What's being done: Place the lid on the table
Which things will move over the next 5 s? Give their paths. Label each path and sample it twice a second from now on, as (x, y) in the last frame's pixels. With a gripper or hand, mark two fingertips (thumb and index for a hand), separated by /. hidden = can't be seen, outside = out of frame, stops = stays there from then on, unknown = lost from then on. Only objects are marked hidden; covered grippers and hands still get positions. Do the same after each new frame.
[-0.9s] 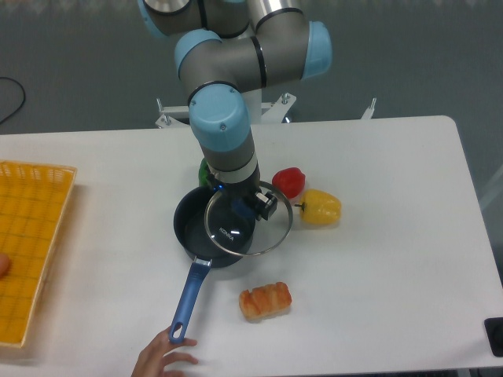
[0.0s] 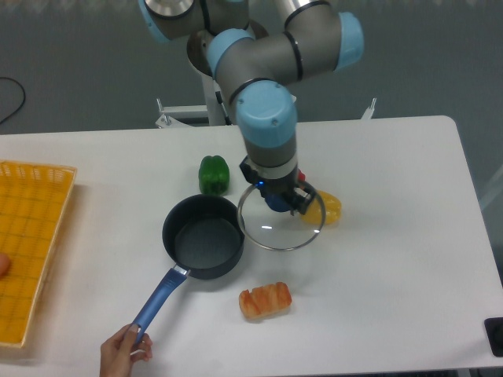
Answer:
glass lid with blue knob: (281, 215) (309, 220) (328, 235) (342, 248) (344, 255) (344, 260) (339, 259) (335, 257) (332, 258) stops
dark saucepan with blue handle: (194, 251) (193, 246) (190, 235) stops
human hand: (134, 328)/(149, 338) (131, 319)/(147, 330) (128, 304)/(146, 317) (94, 309)/(103, 324) outside outside outside outside outside outside outside
gripper: (287, 208)/(271, 198) (320, 211)/(303, 201) (336, 227)/(319, 217) (353, 242)/(336, 233) (355, 250)/(338, 242) (353, 252)/(335, 244) (349, 253)/(332, 245) (344, 249)/(327, 241) (342, 250)/(325, 243) (345, 251)/(322, 242) (350, 253)/(315, 239)

